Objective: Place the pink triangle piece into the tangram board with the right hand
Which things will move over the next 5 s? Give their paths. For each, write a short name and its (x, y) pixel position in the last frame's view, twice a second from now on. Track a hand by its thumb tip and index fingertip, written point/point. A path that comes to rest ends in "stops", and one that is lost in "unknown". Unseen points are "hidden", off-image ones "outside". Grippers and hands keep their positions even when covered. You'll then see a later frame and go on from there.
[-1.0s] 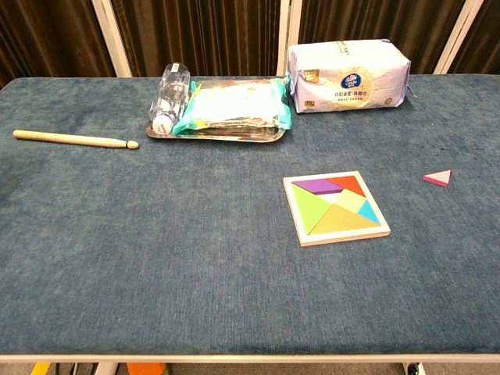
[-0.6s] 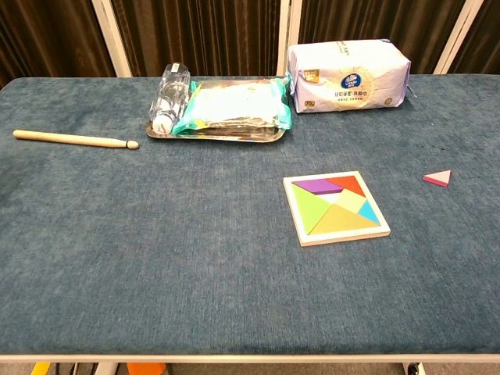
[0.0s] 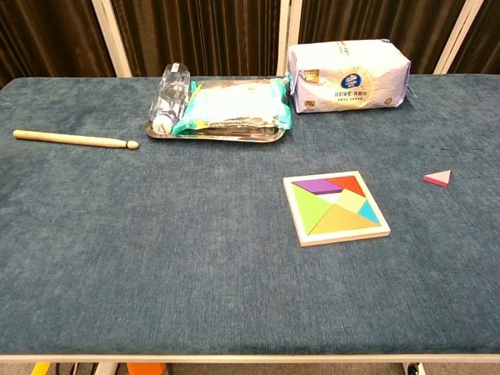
pink triangle piece: (440, 178) (440, 178) (440, 178) (440, 178) (440, 178) (440, 178) (441, 178) (428, 170) (392, 158) (357, 175) (336, 186)
right hand: outside (466, 180)/(426, 119) (455, 192)/(420, 134) (450, 190)/(422, 149) (449, 189)/(432, 168) (449, 188)/(434, 171) (448, 187)/(437, 171) (435, 179)/(425, 164) (400, 167)/(389, 151) (364, 184)/(354, 167) (343, 196)/(333, 178)

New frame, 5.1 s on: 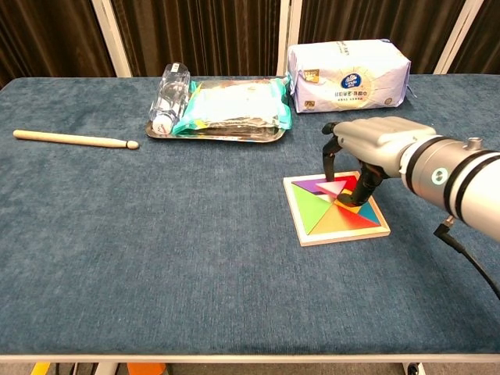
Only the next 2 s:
right hand: (339, 198)/(330, 180) (334, 204)/(326, 186) (336, 203)/(328, 186) (337, 202)/(325, 178) (339, 197)/(316, 155)

